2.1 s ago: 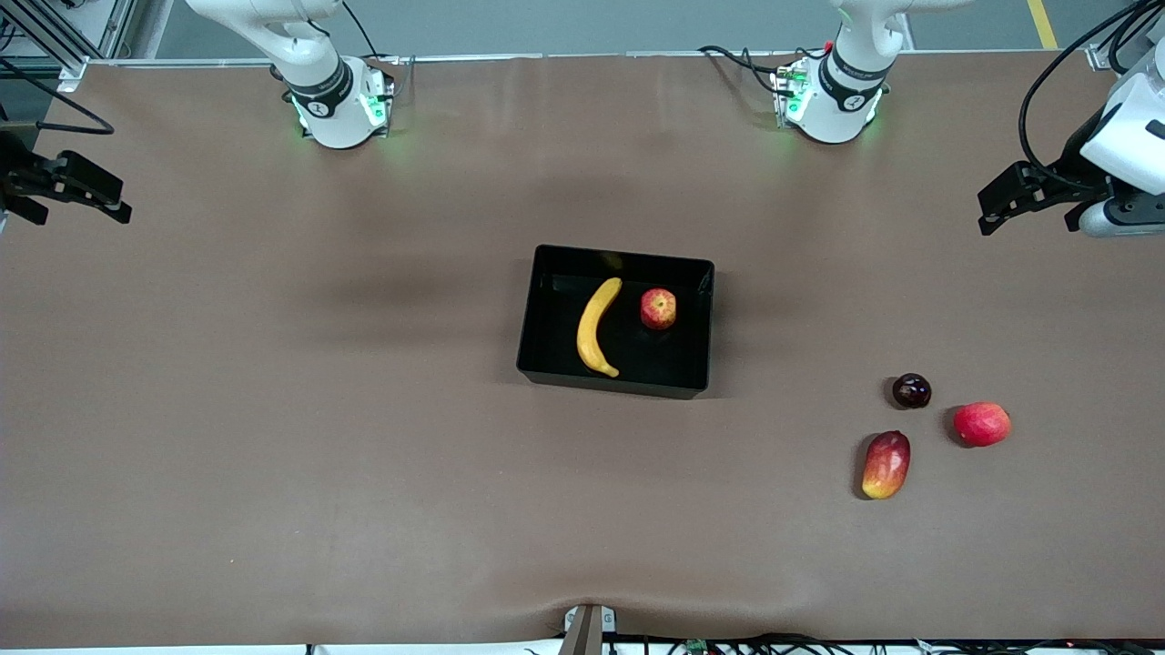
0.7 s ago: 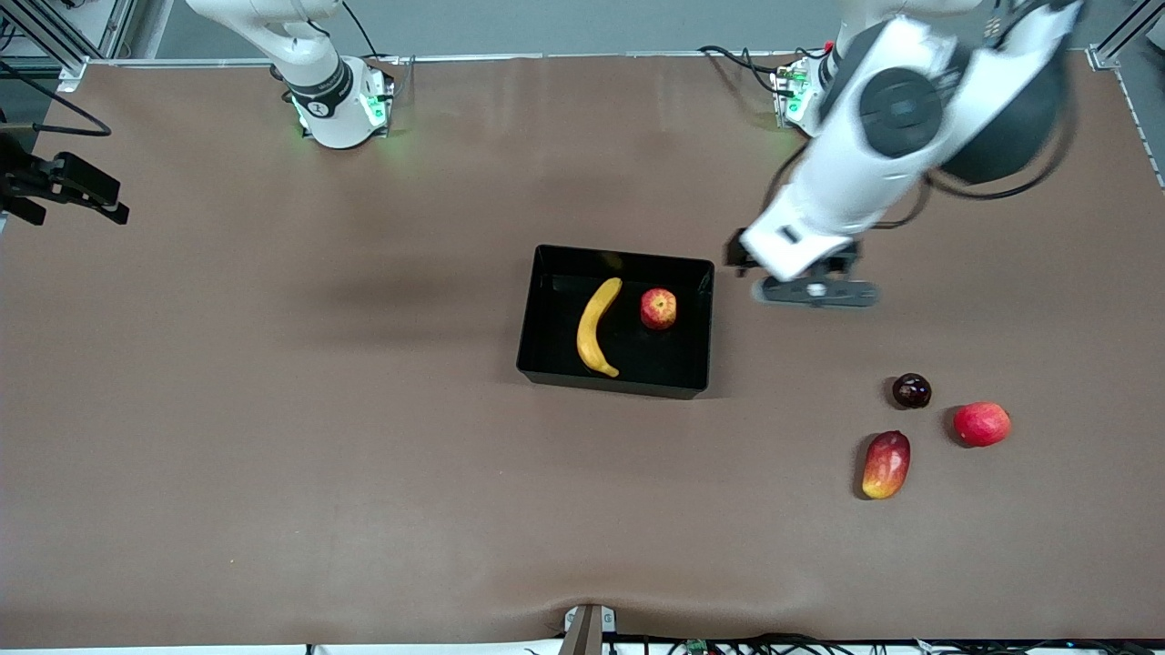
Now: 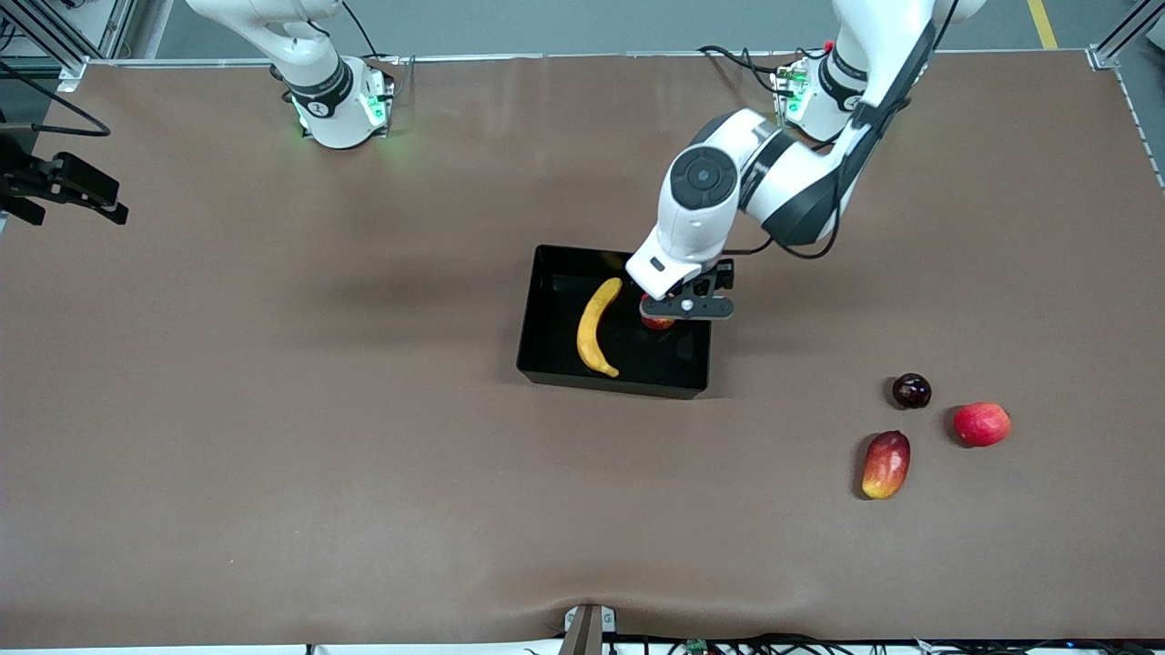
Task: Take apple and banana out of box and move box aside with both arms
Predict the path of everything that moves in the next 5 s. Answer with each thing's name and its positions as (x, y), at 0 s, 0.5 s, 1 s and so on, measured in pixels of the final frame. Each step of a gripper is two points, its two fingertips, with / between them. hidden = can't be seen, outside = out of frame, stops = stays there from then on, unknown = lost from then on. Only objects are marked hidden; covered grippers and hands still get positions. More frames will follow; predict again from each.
red-yellow apple: (659, 307) (659, 307) (659, 307) (665, 310) (703, 329) (788, 378) (873, 427) (935, 467) (939, 482) stops
robot's left gripper: (651, 289)/(705, 291) (632, 299)/(681, 299) (635, 304)/(680, 303) (642, 312)/(675, 310) (668, 326)/(708, 322) (801, 381)/(843, 382) (885, 421)/(927, 428) (936, 462)/(977, 475) (928, 472)/(966, 485) (931, 477)/(987, 494) (913, 461)/(976, 482)

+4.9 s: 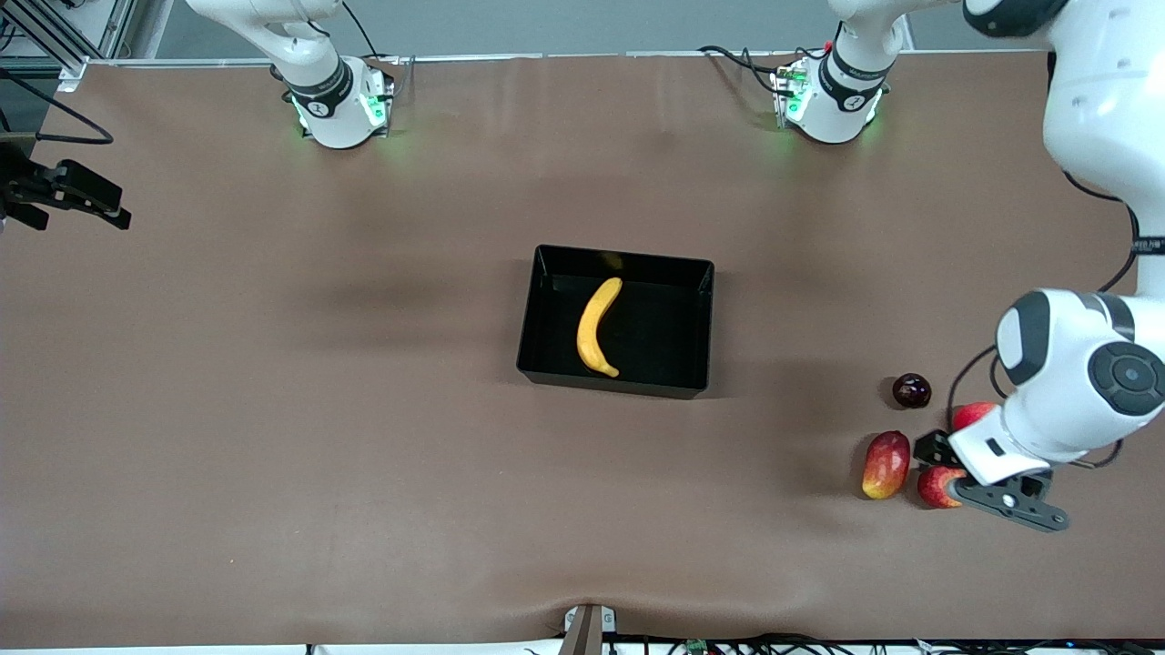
yellow banana: (593, 327) (593, 327) (593, 327) (593, 327) (593, 327) (594, 329) (598, 331) (636, 340) (706, 362) (755, 385) (804, 409)
robot's left gripper: (925, 469)/(988, 490) (791, 412)/(850, 426) (651, 356)/(706, 366) (581, 327)/(631, 336) (566, 326)/(612, 333) (571, 334)/(603, 338) (578, 341)/(597, 343) (597, 343)/(619, 345) (705, 372)/(729, 377) (785, 390)/(807, 396) (809, 410)/(830, 418)
robot's right gripper: (48, 223)/(125, 222) (48, 223)/(124, 222) (47, 223)/(123, 222) (46, 222)/(122, 222) (46, 222)/(122, 222) (46, 222)/(122, 222) (46, 222)/(122, 222) (47, 224)/(123, 223) (64, 233)/(139, 231) (156, 272)/(224, 263) (285, 304)/(346, 299)

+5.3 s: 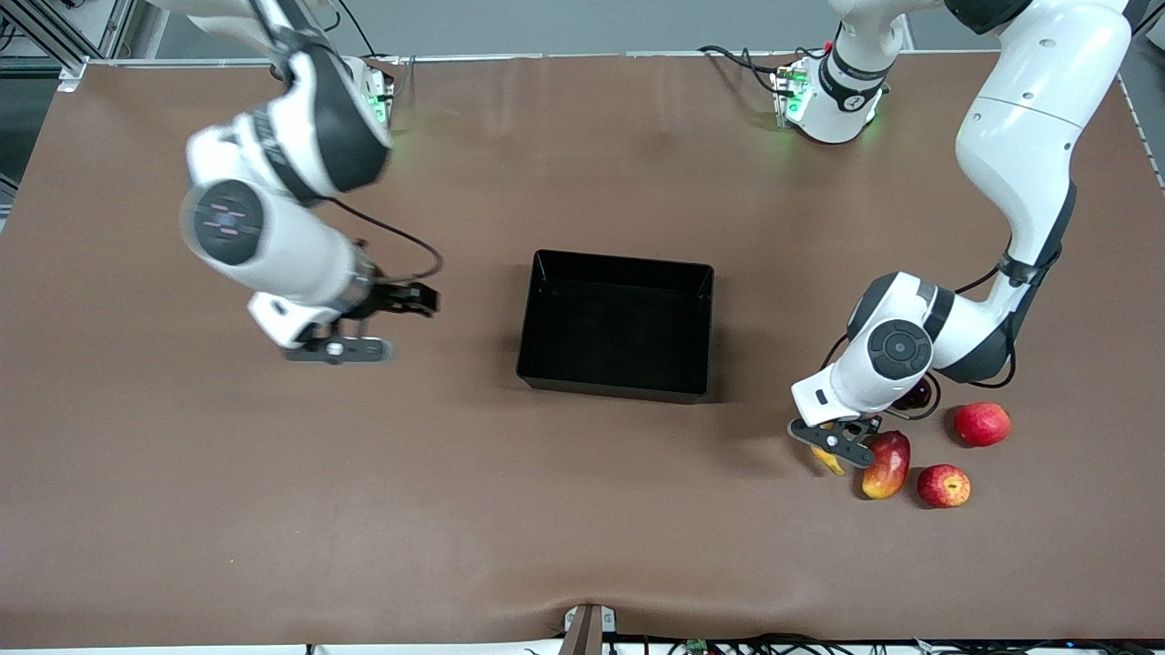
black plastic box: (615, 326) (615, 326) (615, 326) (618, 326) (618, 330) (583, 340) (487, 353) (356, 352) (268, 350) (267, 341) (276, 336)
robot's left gripper: (812, 417)/(832, 426) (812, 420)/(831, 428) (819, 423)/(863, 440) (848, 423)/(908, 437) (903, 394)/(975, 403) (950, 355)/(1030, 358) (931, 299)/(1012, 304) (940, 245)/(1022, 248) (966, 216)/(1046, 215) (978, 216)/(1057, 212) (973, 225)/(1050, 222)
robot's right gripper: (369, 311)/(428, 311) (462, 322)/(515, 325) (506, 313)/(555, 317) (526, 318)/(552, 321) (531, 322)/(534, 322) (492, 326)/(495, 327) (390, 340)/(393, 340) (261, 349)/(264, 350) (170, 343)/(172, 344) (181, 337)/(183, 337) (191, 331)/(194, 331)

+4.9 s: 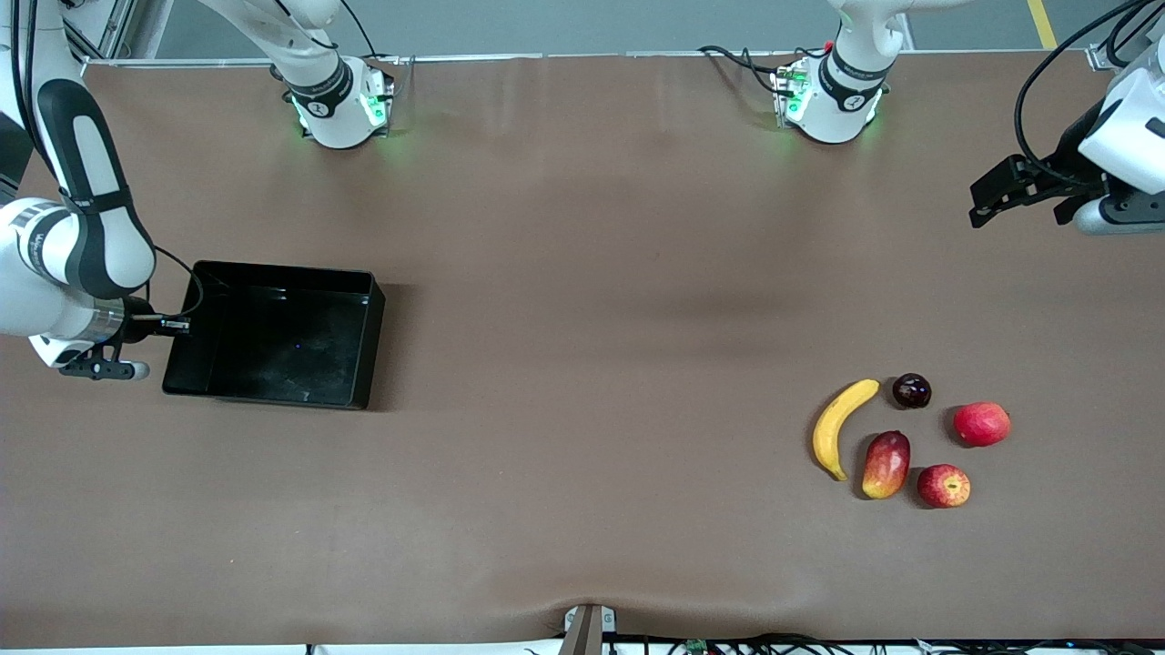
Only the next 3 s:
robot's right gripper: (192, 331)/(195, 331) (164, 336)/(191, 338) (123, 392)/(181, 386) (95, 429)/(166, 414) (60, 337)/(137, 323) (81, 231)/(157, 223) (84, 215)/(159, 209)

